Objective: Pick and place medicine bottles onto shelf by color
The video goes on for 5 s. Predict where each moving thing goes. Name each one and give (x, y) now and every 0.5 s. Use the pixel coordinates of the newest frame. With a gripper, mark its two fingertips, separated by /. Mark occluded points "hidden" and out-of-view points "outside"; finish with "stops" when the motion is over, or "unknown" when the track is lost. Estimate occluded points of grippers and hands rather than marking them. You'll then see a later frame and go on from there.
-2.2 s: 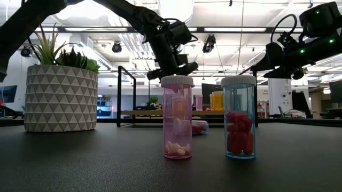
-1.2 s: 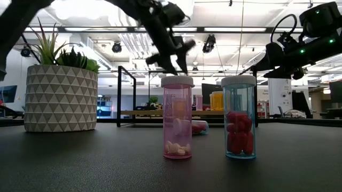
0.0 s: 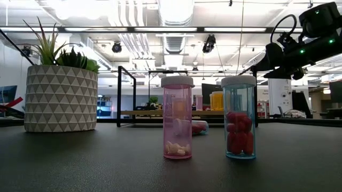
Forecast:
empty blue medicine bottle: hidden hidden hidden hidden hidden hidden (10, 7) (65, 18) (133, 44) (146, 75) (149, 91)
left gripper: outside outside outside outside outside outside outside outside (129, 36)/(136, 37) (144, 70)/(148, 71) (148, 87)/(152, 87)

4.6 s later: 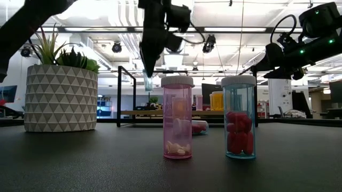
empty blue medicine bottle: (148, 81) (149, 93) (152, 98) (155, 100) (155, 102) stops
left gripper: (148, 77)/(151, 77) (148, 89)/(152, 89) (150, 95)/(156, 94) (154, 97)/(159, 96) (154, 100)/(159, 99) (155, 101)/(160, 99) (155, 102)/(160, 101) (154, 103)/(160, 102) (155, 103)/(161, 102) (156, 103)/(162, 101) (158, 103)/(164, 100)

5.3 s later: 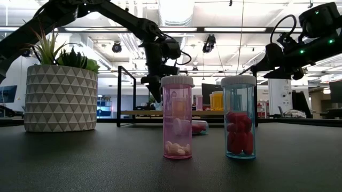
left gripper: (159, 103)/(165, 100) (163, 95)/(169, 92) (173, 81)/(178, 77) (185, 67)/(189, 64) (187, 59)/(194, 54) (151, 43)/(162, 34) (114, 30)/(128, 19) outside outside outside outside

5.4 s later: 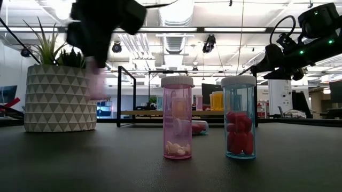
empty pink medicine bottle: (96, 82) (137, 90) (161, 97) (173, 98) (174, 100) stops
left gripper: (96, 67)/(103, 68) (136, 78)/(142, 79) (158, 91)/(165, 90) (169, 93)/(176, 93) (172, 96)/(178, 96) (170, 97)/(179, 98) (168, 98)/(180, 99) (166, 100)/(181, 100) (169, 86)/(183, 85) (181, 52)/(191, 44) (186, 28)/(193, 18)

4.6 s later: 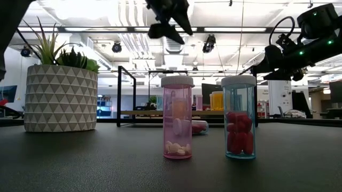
left gripper: (184, 44)/(192, 35) (187, 27)/(193, 18) (187, 25)/(194, 14) (187, 20)/(194, 9) (187, 18)/(194, 7) (183, 9)/(189, 2) outside outside outside outside (130, 9)/(133, 0)
right gripper: (251, 72)/(263, 77) (251, 72)/(263, 77) (250, 72)/(262, 76) (251, 73)/(258, 74) (255, 60)/(260, 60) (262, 20)/(264, 25) outside outside (201, 0)/(203, 0) (190, 0)/(191, 17) (178, 21)/(182, 43)

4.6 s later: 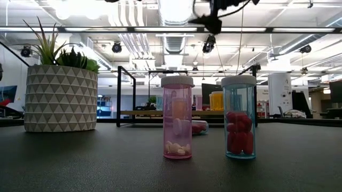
empty pink medicine bottle: (174, 101) (174, 101) (174, 101) (174, 101) (177, 101) (179, 101) (180, 99) (182, 93) (187, 93) (198, 99) (200, 100)
right gripper: (187, 0)/(188, 22) (176, 26)/(181, 48) (170, 59)/(179, 74) (168, 84)/(183, 93) (172, 92)/(184, 97) (177, 95)/(184, 97) (177, 93)/(183, 95) (178, 86)/(184, 88) (183, 85)/(189, 87) (194, 92)/(200, 92) (196, 94)/(203, 95)

